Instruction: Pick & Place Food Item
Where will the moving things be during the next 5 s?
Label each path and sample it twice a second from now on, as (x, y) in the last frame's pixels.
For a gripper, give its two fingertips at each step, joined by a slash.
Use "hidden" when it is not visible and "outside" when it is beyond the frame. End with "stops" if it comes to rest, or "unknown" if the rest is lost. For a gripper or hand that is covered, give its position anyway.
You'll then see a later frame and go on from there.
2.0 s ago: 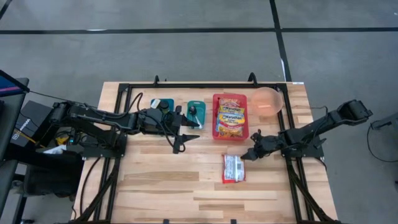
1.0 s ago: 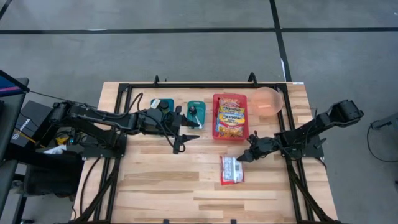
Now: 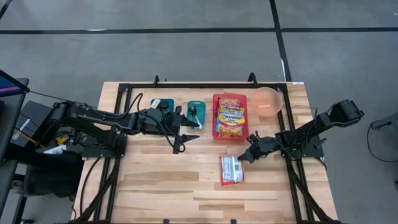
red ramen packet: (232, 170) (230, 170) (229, 170) (227, 169) (224, 166) (219, 162) (213, 149) (210, 134) (210, 115) (214, 91) (227, 84)
robot's right gripper: (238, 159)/(238, 158) (235, 158)/(235, 158) (235, 158)/(235, 158) (234, 160)/(234, 160) (233, 160)/(233, 159) (230, 158)/(230, 157) (224, 146)/(224, 146) (219, 133)/(219, 132) (218, 113)/(218, 112) (222, 91)/(222, 91) (236, 81)/(236, 81)

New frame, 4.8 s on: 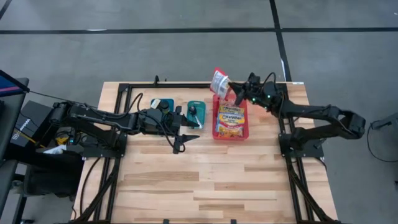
red ramen packet: (221, 83) (236, 84) (246, 85) (236, 90) (230, 95) (229, 97) stops
robot's right gripper: (228, 83)/(228, 83) (249, 82)/(249, 82) (250, 84)/(251, 84) (241, 88)/(241, 88) (236, 93)/(236, 93) (230, 99)/(230, 99) (227, 101)/(227, 101) (226, 102)/(229, 98) (226, 99)/(230, 94) (228, 101)/(228, 101) (231, 110)/(232, 109)

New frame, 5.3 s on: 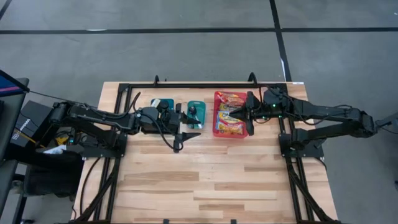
robot's left gripper: (201, 123)/(201, 133) (193, 110)/(194, 119) (172, 103)/(173, 109) (156, 101)/(156, 104) (146, 98)/(146, 99) (133, 97)/(133, 97) (128, 100)/(128, 100) (131, 104)/(131, 104) (147, 113)/(147, 113) (154, 121)/(154, 121) (157, 125)/(157, 125)
robot's right gripper: (230, 115)/(230, 114) (233, 109)/(233, 108) (249, 104)/(249, 102) (269, 107)/(269, 106) (277, 111)/(277, 109) (277, 111)/(277, 109) (277, 111)/(277, 109) (273, 111)/(273, 109) (260, 114)/(260, 113) (251, 121)/(251, 119) (250, 122)/(250, 121)

